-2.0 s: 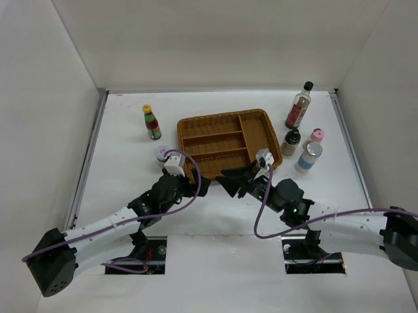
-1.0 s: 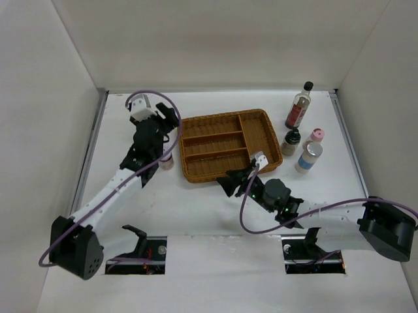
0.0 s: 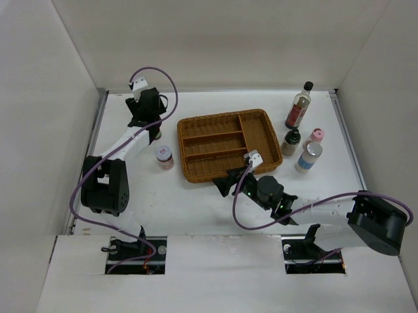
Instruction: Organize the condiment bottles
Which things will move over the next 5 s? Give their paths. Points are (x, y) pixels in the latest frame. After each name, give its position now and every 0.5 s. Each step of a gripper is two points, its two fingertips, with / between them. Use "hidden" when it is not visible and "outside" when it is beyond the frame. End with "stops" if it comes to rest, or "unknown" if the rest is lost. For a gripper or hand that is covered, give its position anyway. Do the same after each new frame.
yellow-capped sauce bottle: (152, 123) (152, 123) (166, 104) (189, 108) (195, 116) (195, 120) stops
robot's left gripper: (141, 110)/(155, 105) (142, 110)/(149, 107) (155, 90)/(163, 88) (181, 86)/(190, 85) (187, 95)/(195, 95) (189, 107)/(197, 106) (180, 105)/(199, 102) (159, 143)/(179, 139) (154, 153)/(174, 148) (155, 151)/(169, 147) (183, 137)/(198, 136)
robot's right gripper: (212, 178)/(225, 171) (213, 178)/(226, 170) (213, 176)/(227, 169) (215, 174)/(229, 166) (215, 173)/(230, 165) (215, 173)/(230, 165) (216, 172)/(231, 165) (217, 171)/(232, 163) (216, 173)/(232, 165) (216, 173)/(232, 165) (222, 171)/(226, 168)

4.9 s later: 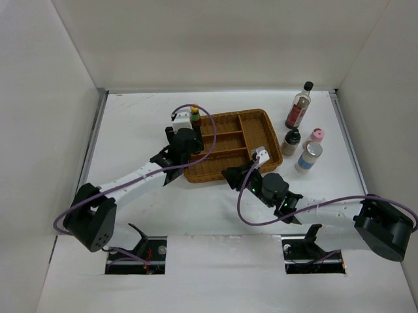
silver-lidded shaker with blue label: (308, 158) (308, 158) (308, 158) (308, 158) (308, 158) (308, 158) (308, 158) (269, 156) (215, 157) (202, 160) (195, 161)
robot's left gripper: (182, 138)/(197, 136) (188, 140)/(202, 139) (180, 136)/(205, 133) (148, 153)/(169, 142) (149, 155)/(167, 143) (144, 157)/(161, 144) stops
robot's right gripper: (222, 171)/(226, 168) (222, 171)/(226, 169) (223, 171)/(224, 171) (237, 150)/(250, 149) (305, 136)/(329, 147) (302, 142)/(323, 152) (306, 143)/(319, 151) (283, 144)/(299, 148) (205, 145)/(221, 142) (187, 158)/(201, 153) (184, 155)/(205, 147)

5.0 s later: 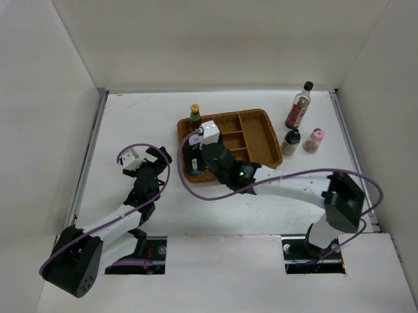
tall clear bottle with red label: (298, 107) hidden (298, 107) (298, 107) (296, 97) (268, 95) (257, 107) (254, 112) stops
robot's right gripper: (184, 155)/(205, 147) (278, 95)/(301, 101) (297, 84)/(318, 90) (301, 85)/(309, 87) (300, 76)/(308, 78) (269, 66)/(278, 67) (258, 82)/(266, 83) (249, 90)/(264, 91) (267, 97)/(289, 102) (286, 127)/(306, 135) (287, 133)/(301, 138)

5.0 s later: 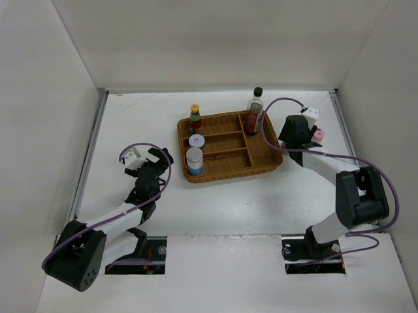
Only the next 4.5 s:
black-capped spice jar: (289, 142) (281, 125) (259, 137) stops
pink-capped spice jar: (314, 141) (314, 141) (314, 141) (314, 141) hidden (314, 141) (309, 136) (289, 130) hidden hidden
robot's right gripper: (288, 132)/(302, 138) (279, 116)/(295, 120) (256, 128)/(271, 130) (252, 127)/(272, 130) (307, 109)/(327, 121) (311, 127)/(328, 136) (312, 130)/(322, 135) (280, 130)/(292, 133) (263, 145)/(275, 148) (259, 145)/(281, 149)

